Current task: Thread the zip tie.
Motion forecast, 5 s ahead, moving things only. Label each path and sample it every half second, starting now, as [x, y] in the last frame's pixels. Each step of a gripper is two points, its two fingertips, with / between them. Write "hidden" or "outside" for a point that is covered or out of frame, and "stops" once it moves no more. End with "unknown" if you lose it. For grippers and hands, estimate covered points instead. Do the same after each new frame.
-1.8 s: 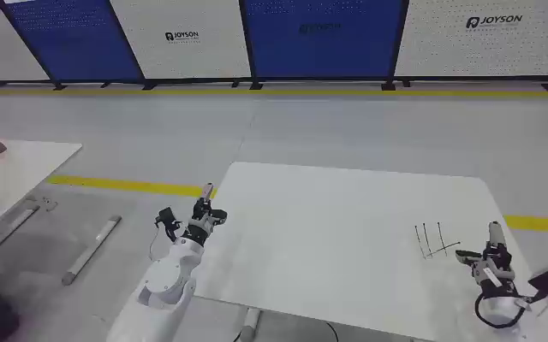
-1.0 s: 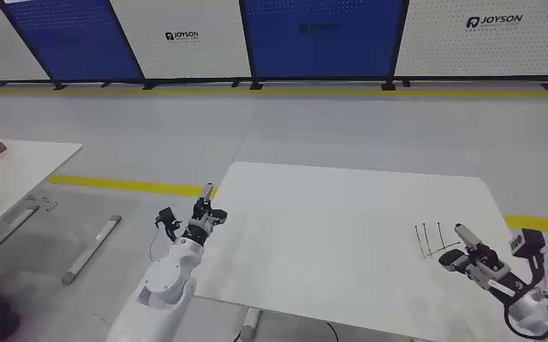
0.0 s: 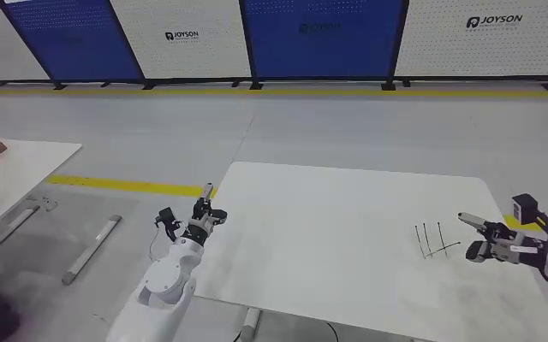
robot's right gripper: [460, 215]/[467, 251] [460, 214]/[466, 251] [469, 218]/[480, 252] [462, 222]/[480, 258] [469, 220]/[490, 247] [452, 228]/[480, 245] [444, 230]/[473, 246] [442, 231]/[469, 249] [444, 234]/[462, 247] [447, 236]/[460, 246] [450, 240]/[456, 245]

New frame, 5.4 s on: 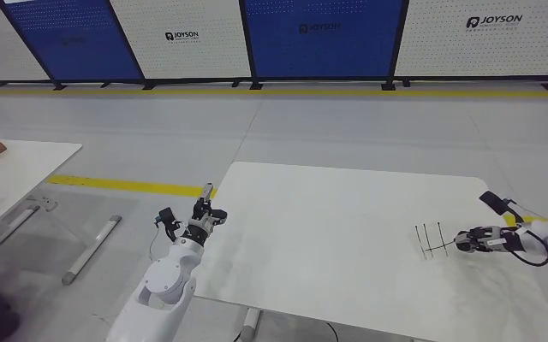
black zip tie: [443, 245] [450, 238] [455, 228] [407, 218] [398, 218] [370, 211] [347, 205] [334, 202] [328, 203] [324, 206] [319, 209]
robot's left gripper: [221, 210]/[210, 181] [221, 210]/[210, 181] [221, 210]/[210, 181] [238, 219]/[229, 184] [246, 222]/[240, 187] [267, 229]/[264, 194] [295, 233]/[302, 202] [301, 227]/[299, 196] [308, 227]/[302, 199] [314, 217]/[306, 195] [319, 217]/[314, 198]
robot's right gripper: [454, 242]/[454, 242] [462, 228]/[462, 228] [465, 224]/[465, 224] [411, 216]/[411, 216] [403, 211]/[403, 211] [381, 211]/[381, 210] [345, 205]/[345, 205] [345, 200]/[345, 200] [338, 200]/[338, 200] [331, 207]/[331, 207] [331, 207]/[331, 207]

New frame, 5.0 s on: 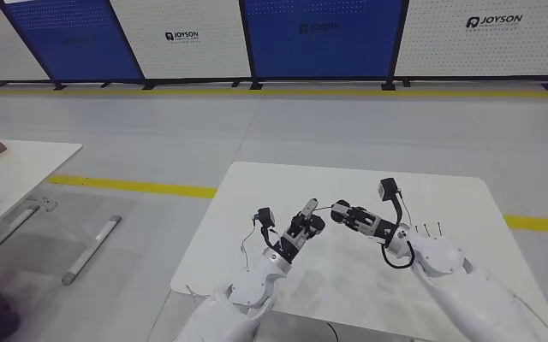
black zip tie: [319, 209] [319, 207] [319, 208] [314, 219] [313, 221] [312, 223] [315, 227] [307, 222] [297, 216] [303, 225] [307, 231]
robot's left gripper: [319, 217]/[314, 198] [319, 203]/[319, 202] [320, 203]/[320, 203] [318, 214]/[318, 214] [317, 216]/[317, 216] [315, 218]/[315, 218] [319, 223]/[319, 223] [311, 209]/[311, 209] [300, 211]/[300, 211] [310, 226]/[311, 226] [310, 226]/[311, 226]
robot's right gripper: [331, 207]/[331, 207] [331, 207]/[331, 207] [330, 207]/[330, 208] [376, 189]/[367, 210] [380, 189]/[376, 211] [397, 195]/[419, 217] [397, 195]/[419, 218] [397, 195]/[419, 218] [397, 195]/[419, 218] [391, 200]/[416, 218] [416, 209]/[462, 217]

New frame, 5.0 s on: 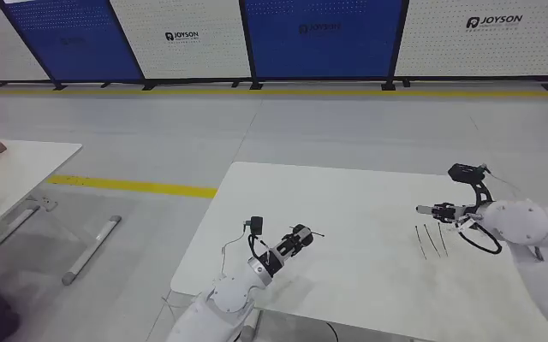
black zip tie: [307, 231] [307, 231] [307, 231] [307, 231] [307, 231] [307, 231] [307, 231] [307, 231] [309, 231] [318, 229] [323, 227]
black zip tie: [432, 240] [432, 240] [432, 240] [432, 240] [432, 240] [432, 240] [431, 237] [432, 231] [432, 217] [398, 204] [378, 201]
robot's left gripper: [310, 226]/[311, 226] [310, 226]/[311, 226] [310, 226]/[311, 226] [310, 226]/[311, 226] [310, 226]/[311, 226] [310, 226]/[311, 226] [310, 226]/[311, 226] [310, 226]/[311, 226] [310, 226]/[311, 226] [325, 224]/[325, 224] [326, 222]/[326, 222]
robot's right gripper: [416, 209]/[462, 217] [409, 223]/[452, 222] [408, 229]/[452, 229] [417, 231]/[443, 232] [423, 237]/[437, 238] [422, 240]/[436, 241] [428, 239]/[428, 239] [429, 233]/[429, 233] [436, 221]/[437, 221] [385, 197]/[386, 197] [375, 198]/[375, 198]

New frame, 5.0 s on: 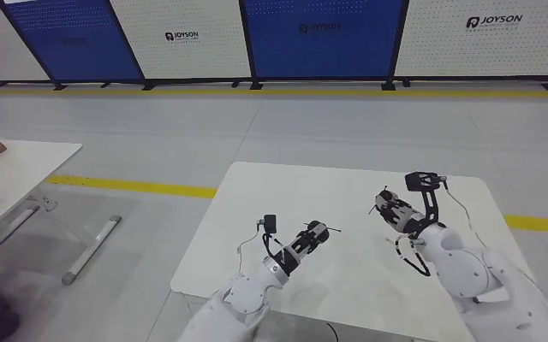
black zip tie: [378, 201] [361, 206] [358, 207] [355, 208] [354, 209] stops
robot's right gripper: [375, 198]/[375, 198] [358, 203]/[359, 203] [353, 204]/[353, 204] [353, 204]/[353, 204] [353, 204]/[353, 204] [353, 204]/[353, 204] [349, 207]/[349, 207] [348, 204]/[348, 204] stops

